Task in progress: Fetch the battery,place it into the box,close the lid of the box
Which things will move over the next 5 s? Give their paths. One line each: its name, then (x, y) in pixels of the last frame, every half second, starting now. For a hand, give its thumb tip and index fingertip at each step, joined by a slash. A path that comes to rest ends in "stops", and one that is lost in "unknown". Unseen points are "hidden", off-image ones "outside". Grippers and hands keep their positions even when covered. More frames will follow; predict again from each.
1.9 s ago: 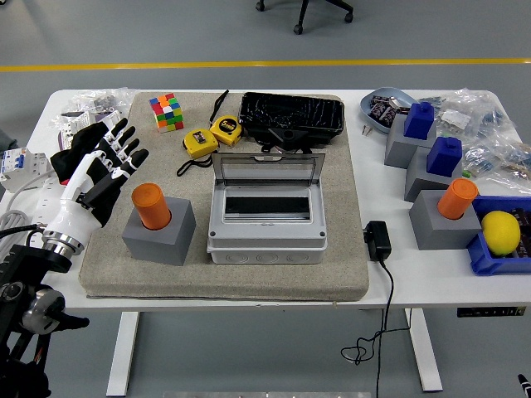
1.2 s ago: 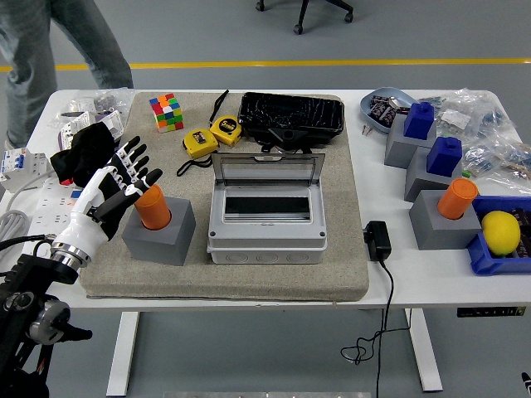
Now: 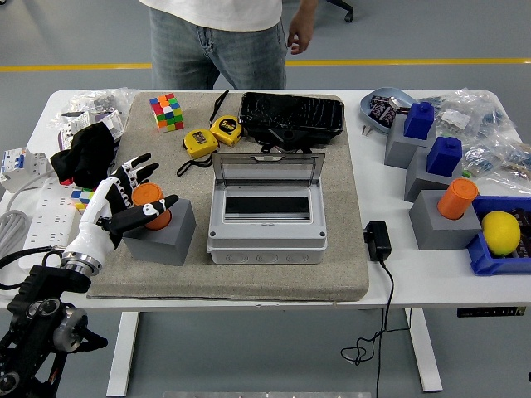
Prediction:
orange cylindrical battery: (152, 206) (154, 206) (155, 207) (154, 209) (154, 210) (153, 209) (151, 207) (149, 192) (155, 170) (231, 201) (260, 212)
left robot hand: (177, 197)/(149, 155) (178, 195)/(158, 165) (185, 195)/(165, 173) (189, 196)/(171, 189) (192, 198)/(172, 199) (190, 190)/(166, 195) (186, 176)/(156, 186) (187, 161)/(154, 169) (209, 152)/(169, 153) (292, 216)/(237, 201) (314, 227)/(265, 211)
human hand on the left: outside outside outside outside outside outside outside outside (193, 33)/(192, 38) (185, 45)/(185, 51) (184, 63)/(181, 70)
human hand on the right: (289, 46)/(292, 53) (323, 74)/(324, 83) (323, 74)/(325, 82) (320, 73)/(323, 82) (310, 71)/(314, 80) (286, 63)/(291, 72) (286, 63)/(288, 75) (289, 64)/(291, 70) (250, 129)/(249, 143) (255, 156)/(253, 174) (256, 153)/(252, 172)

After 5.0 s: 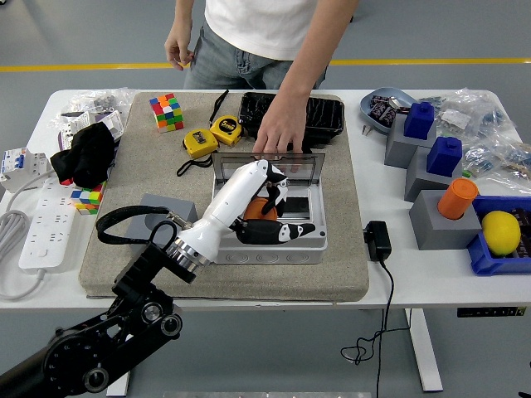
orange cylindrical battery: (260, 212) (264, 201) (268, 197) (268, 204) (266, 207) (264, 206) (256, 208) (253, 208) (252, 208) (252, 208) (266, 216)
left robot hand: (314, 227)/(265, 211) (314, 214)/(268, 199) (318, 208)/(272, 194) (320, 215)/(272, 200) (324, 218)/(280, 204) (329, 215)/(295, 202) (334, 217)/(303, 203) (337, 232)/(310, 217) (300, 186)/(297, 182) (175, 54)/(218, 65) (149, 45)/(192, 52)
human hand on the left: (184, 63)/(181, 70) (183, 63)/(181, 70) (183, 56)/(183, 63) (183, 58)/(182, 64) (183, 58)/(182, 64) (184, 59)/(183, 65) (185, 61)/(184, 66) (186, 62)/(184, 67) (187, 59)/(184, 64) (187, 50)/(185, 54) (188, 51)/(185, 55)
human hand on the right: (256, 153)/(252, 172) (257, 151)/(253, 172) (257, 151)/(253, 172) (257, 152)/(253, 172) (257, 152)/(253, 172) (258, 150)/(254, 170) (258, 150)/(254, 170) (258, 151)/(254, 172) (288, 174)/(285, 196) (253, 203)/(244, 213) (334, 205)/(331, 228)

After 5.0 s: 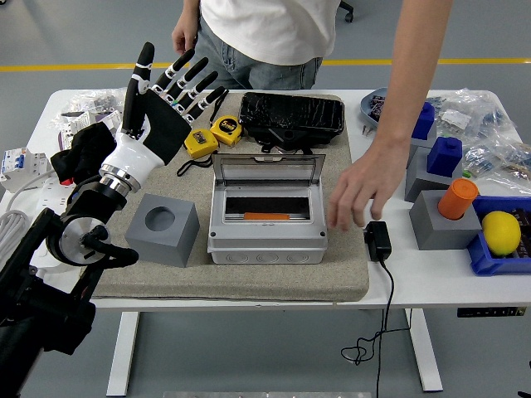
transparent box lid: (268, 168) (268, 168) (268, 168) (268, 168) (268, 168) (268, 168) (268, 168) (269, 174) (268, 196) (268, 201) (268, 201)
left robot hand: (149, 45)/(192, 52) (204, 62)/(219, 59) (241, 102)/(233, 80) (264, 150)/(241, 104) (278, 182)/(261, 133) (288, 203)/(273, 152) (278, 192)/(262, 147) (282, 207)/(266, 161) (291, 243)/(276, 192) (272, 194)/(258, 157) (175, 130)/(172, 122)
human hand on the left: (188, 51)/(185, 55) (185, 59)/(181, 63) (187, 67)/(184, 71) (187, 70)/(184, 74) (187, 69)/(184, 73) (187, 69)/(184, 73) (187, 70)/(184, 73) (188, 70)/(185, 74) (184, 65)/(180, 69) (151, 35)/(149, 39) (87, 4)/(82, 7)
human hand on the right: (334, 205)/(331, 228) (261, 147)/(252, 161) (258, 152)/(252, 171) (256, 154)/(251, 175) (256, 154)/(251, 175) (256, 154)/(251, 175) (256, 154)/(251, 175) (255, 154)/(251, 173) (254, 155)/(251, 172) (253, 155)/(251, 174) (175, 98)/(206, 97)

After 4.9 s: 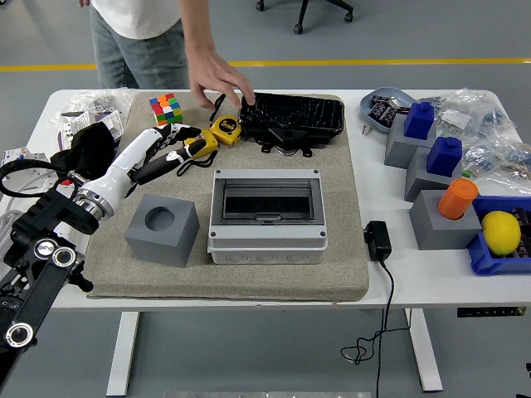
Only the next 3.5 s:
left robot hand: (204, 143)/(199, 132) (56, 80)/(65, 85) outside outside (21, 111)/(53, 114) (30, 113)/(59, 117) (36, 114)/(62, 118) (38, 111)/(64, 115)
right robot hand: (528, 365)/(525, 396) (524, 368)/(529, 396) (517, 376)/(529, 396) (515, 381)/(529, 396) stops
human hand on the right: (212, 108)/(252, 103) (29, 58)/(23, 71) outside outside outside outside outside outside

